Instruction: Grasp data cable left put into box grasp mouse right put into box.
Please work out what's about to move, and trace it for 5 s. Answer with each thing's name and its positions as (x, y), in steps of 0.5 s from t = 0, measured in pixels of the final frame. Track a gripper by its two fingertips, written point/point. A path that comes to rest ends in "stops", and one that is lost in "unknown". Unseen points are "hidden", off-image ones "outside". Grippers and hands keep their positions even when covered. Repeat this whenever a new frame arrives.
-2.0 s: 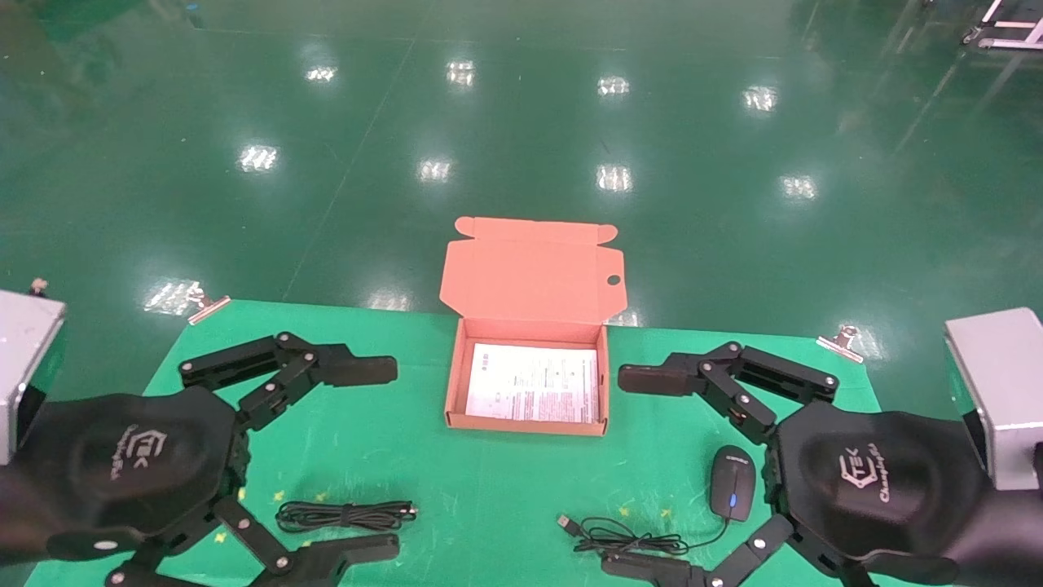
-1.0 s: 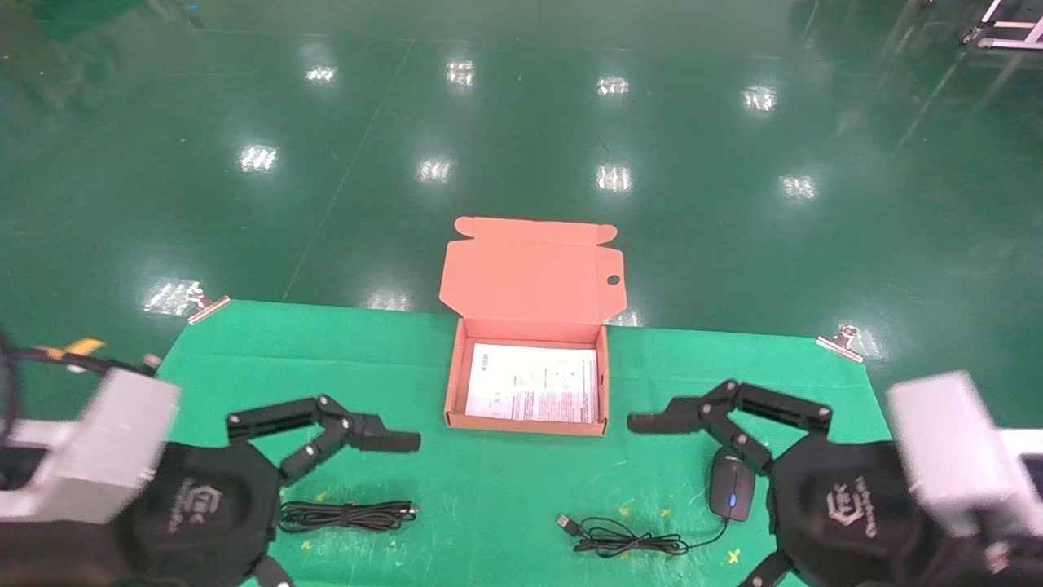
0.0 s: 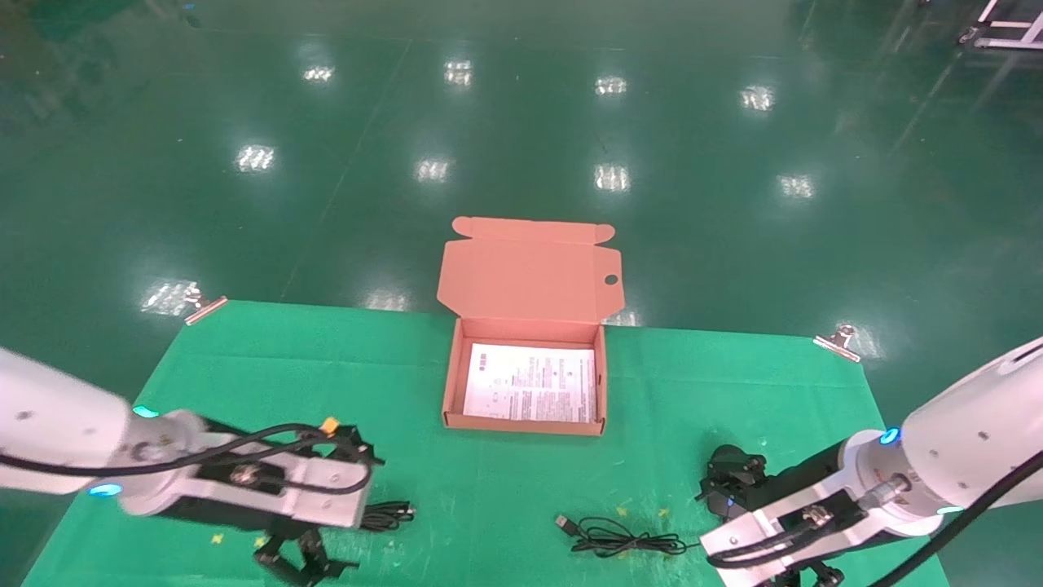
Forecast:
black coiled data cable: (345, 515) (345, 515) (345, 515) (345, 515) (345, 515) (346, 518) (350, 527) (344, 498) (313, 354) (352, 198) (360, 147)
black wired mouse: (732, 483) (732, 483) (732, 483) (732, 483) (732, 483) (732, 483) (732, 483) (730, 470) (719, 406) (615, 271) (600, 246)
robot's left gripper: (350, 573)/(376, 491) (340, 557)/(358, 485) (339, 561)/(350, 493) (334, 567)/(344, 502) (335, 567)/(344, 507) (340, 556)/(346, 516) (344, 544)/(346, 528) (332, 526)/(333, 516) (313, 381)/(314, 372) (350, 201)/(349, 191) (341, 162)/(340, 153)
robot's right gripper: outside/(703, 517) (724, 585)/(693, 513) outside/(672, 516) outside/(658, 518) (670, 584)/(656, 521) (666, 574)/(656, 531) (661, 560)/(657, 544) (666, 539)/(665, 535) (683, 346)/(683, 342) (616, 131)/(617, 127) (584, 107)/(585, 102)

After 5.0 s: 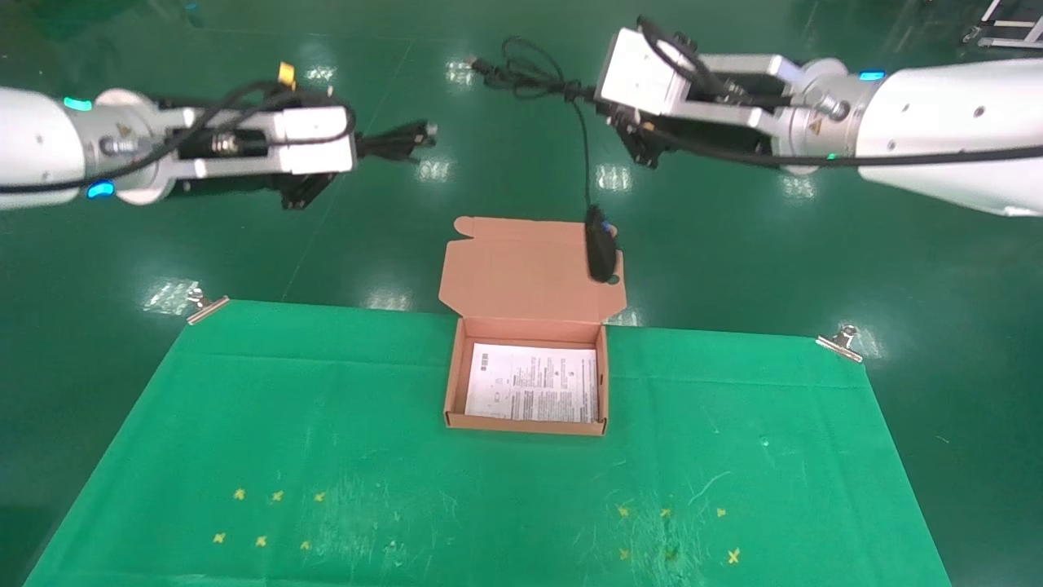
black coiled data cable: (360, 147) (305, 178) (271, 204) (266, 207) (266, 207) (353, 256) (461, 318) (533, 356) (538, 364) (531, 384) (531, 383)
black wired mouse: (600, 246) (515, 264) (530, 324) (500, 379) (498, 392) (501, 394) stops
robot's left gripper: (341, 162)/(340, 153) (284, 192)/(284, 183) (244, 216)/(243, 207) (236, 220)/(236, 211) (236, 220)/(235, 212) (291, 244)/(292, 235) (433, 314)/(435, 307) (508, 359)/(510, 352) (519, 360)/(521, 352) (515, 347)/(520, 330) (494, 271)/(500, 229)
robot's right gripper: (584, 107)/(585, 102) (551, 162)/(552, 158) (526, 240)/(526, 236) (531, 319)/(532, 316) (545, 350)/(546, 347) (562, 342)/(564, 335) (638, 318)/(648, 292) (681, 334)/(700, 282) (687, 336)/(709, 273) (687, 327)/(710, 263) (700, 283)/(721, 214)

